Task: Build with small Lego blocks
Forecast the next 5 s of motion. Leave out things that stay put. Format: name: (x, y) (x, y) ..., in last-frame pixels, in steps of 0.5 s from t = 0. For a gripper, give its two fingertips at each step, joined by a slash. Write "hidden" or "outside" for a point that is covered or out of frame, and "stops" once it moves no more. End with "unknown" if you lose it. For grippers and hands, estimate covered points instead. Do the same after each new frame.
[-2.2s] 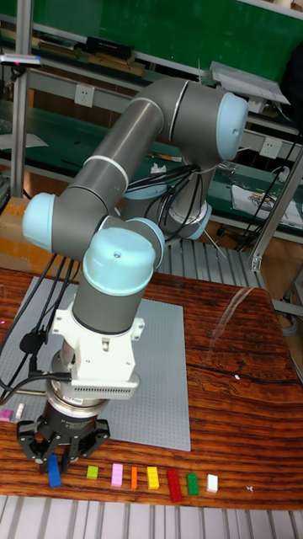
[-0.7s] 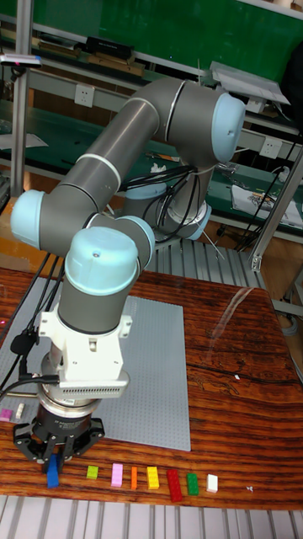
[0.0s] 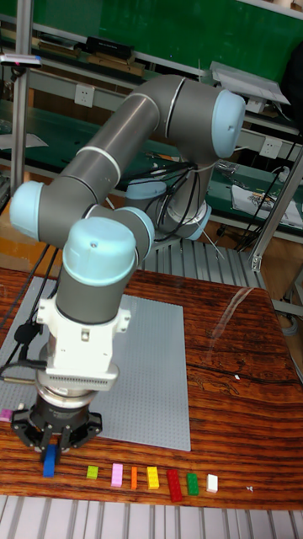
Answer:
long blue Lego brick: (50, 460) (45, 444) (38, 424) (32, 404) (32, 402) (34, 406) stops
black two-finger gripper: (42, 461)/(57, 464) (37, 445)/(52, 447) (31, 424)/(46, 427) (25, 404)/(40, 406) (26, 402)/(40, 405) (28, 405)/(42, 408) (27, 405)/(41, 408) stops

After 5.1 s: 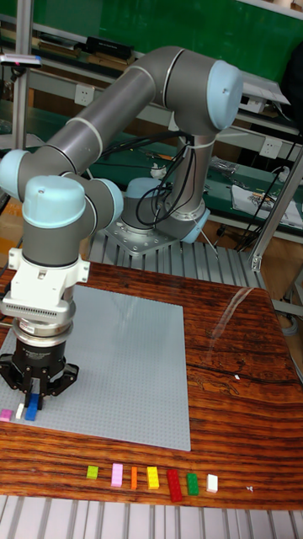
long blue Lego brick: (32, 407) (32, 407) (32, 407) (30, 405) (28, 403) (27, 403) (26, 403) (28, 403) (35, 403) (41, 403) (42, 405)
gray Lego baseplate: (93, 363) (93, 362) (92, 362) (91, 360) (89, 359) (87, 358) (86, 358) (88, 358) (92, 358) (96, 357) (96, 358)
narrow white Lego brick: (20, 411) (20, 411) (19, 411) (17, 409) (15, 408) (13, 407) (12, 407) (15, 407) (22, 407) (29, 408) (29, 410)
magenta square Lego brick: (6, 415) (6, 415) (5, 415) (4, 414) (2, 412) (1, 411) (1, 411) (3, 412) (10, 412) (15, 412) (16, 414)
black two-finger gripper: (26, 407)/(40, 409) (26, 407)/(40, 409) (26, 407)/(41, 409) (24, 405)/(42, 407) (22, 403)/(44, 405) (20, 402)/(45, 404) (19, 402)/(44, 404) (22, 402)/(45, 404) (29, 401)/(52, 403) (35, 400)/(56, 402) (34, 399)/(54, 401)

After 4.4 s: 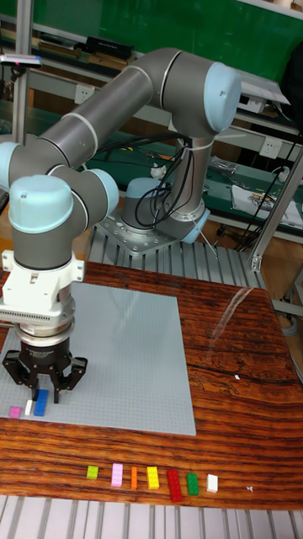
long blue Lego brick: (41, 403) (42, 404) (42, 406) (42, 408) (31, 407) (22, 406) stops
gray Lego baseplate: (96, 357) (96, 358) (96, 359) (96, 360) (91, 361) (86, 362) stops
narrow white Lego brick: (28, 407) (29, 409) (30, 411) (30, 413) (18, 411) (9, 410) stops
magenta square Lego brick: (15, 412) (16, 414) (16, 416) (17, 418) (8, 415) (0, 413) stops
black two-finger gripper: (35, 400)/(56, 403) (34, 399)/(54, 401) (34, 397)/(52, 400) (34, 396)/(50, 398) (26, 395)/(40, 397) (19, 394)/(33, 396) (25, 394)/(30, 395) (24, 395)/(29, 397) (23, 397)/(28, 398) (20, 394)/(29, 397) (18, 392)/(29, 395)

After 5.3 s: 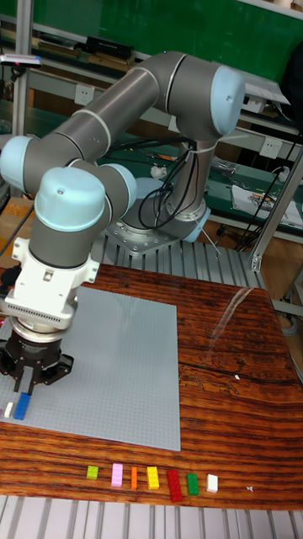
black two-finger gripper: (16, 391)/(30, 395) (27, 402)/(41, 405) (51, 424)/(67, 427) (74, 445)/(90, 447) (85, 463)/(102, 465) (90, 474)/(106, 476) (90, 480)/(105, 483) (89, 480)/(105, 483) (88, 478)/(104, 481) (88, 476)/(104, 479) (86, 473)/(103, 476)

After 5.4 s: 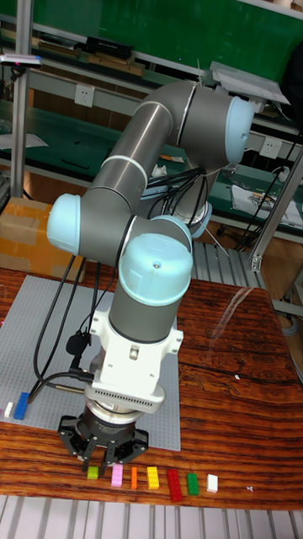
lime green square Lego brick: (92, 472) (92, 472) (93, 472) (86, 466) (75, 456) (64, 446) (54, 433) (44, 418) (35, 404) (36, 406) (36, 409)
black two-finger gripper: (84, 470)/(103, 474) (86, 470)/(104, 474) (86, 473)/(102, 476) (80, 468)/(94, 471) (68, 457)/(82, 460) (57, 446)/(71, 450) (47, 433)/(61, 436) (38, 419)/(51, 422) (29, 404)/(42, 407) (29, 406)/(42, 409) (30, 408)/(43, 411)

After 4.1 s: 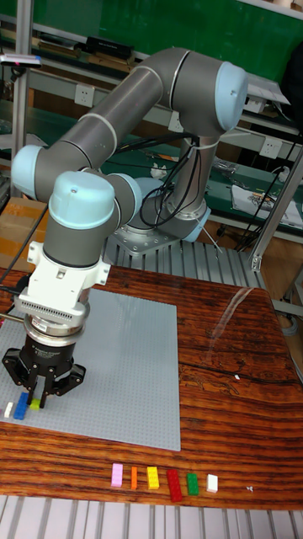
long blue Lego brick: (22, 406) (22, 406) (22, 406) (22, 406) (22, 406) (22, 406) (22, 406) (22, 406) (22, 406) (19, 404) (15, 401)
lime green square Lego brick: (35, 404) (36, 407) (36, 409) (36, 410) (36, 411) (35, 412) (34, 414) (34, 415) (33, 416) (31, 415) (27, 411)
narrow white Lego brick: (9, 410) (9, 410) (9, 410) (9, 410) (9, 410) (9, 410) (9, 410) (9, 410) (9, 410) (6, 407) (3, 404)
black two-finger gripper: (29, 404)/(42, 407) (29, 406)/(42, 409) (30, 409)/(43, 412) (30, 410)/(43, 413) (29, 411)/(43, 414) (28, 412)/(42, 415) (28, 413)/(41, 416) (27, 414)/(41, 417) (27, 415)/(40, 418) (24, 414)/(43, 417) (19, 410)/(48, 413)

